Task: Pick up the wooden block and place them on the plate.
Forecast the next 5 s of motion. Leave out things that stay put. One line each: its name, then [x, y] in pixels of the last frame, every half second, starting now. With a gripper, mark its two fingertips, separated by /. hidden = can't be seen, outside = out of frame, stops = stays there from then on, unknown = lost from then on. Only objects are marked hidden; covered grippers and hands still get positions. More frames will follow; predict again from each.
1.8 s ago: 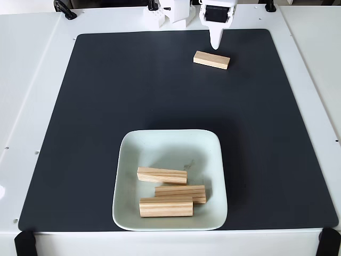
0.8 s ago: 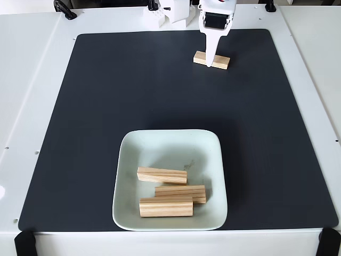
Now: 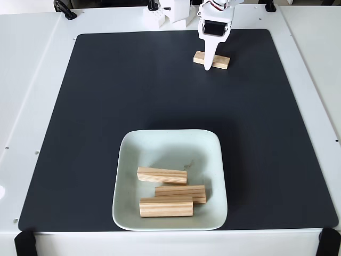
wooden block: [212, 60] [212, 60] [212, 61] [212, 63] [207, 69] [192, 86] [177, 117] [166, 149] [169, 145] [170, 155] [170, 155]
gripper: [208, 53]/[205, 67] [209, 55]/[206, 69] [209, 57]/[205, 71] [209, 58]/[207, 63] [211, 60]/[212, 65] [180, 84]/[181, 88] [175, 119]/[176, 123] [165, 148]/[165, 154] [168, 145]/[168, 152] [170, 137]/[172, 167] [193, 94]/[198, 102]

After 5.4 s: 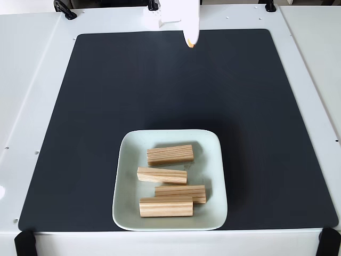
gripper: [187, 49]/[188, 45] [158, 18]/[156, 12] [153, 35]/[153, 35] [168, 57]/[168, 57] [177, 59]/[177, 59] stops

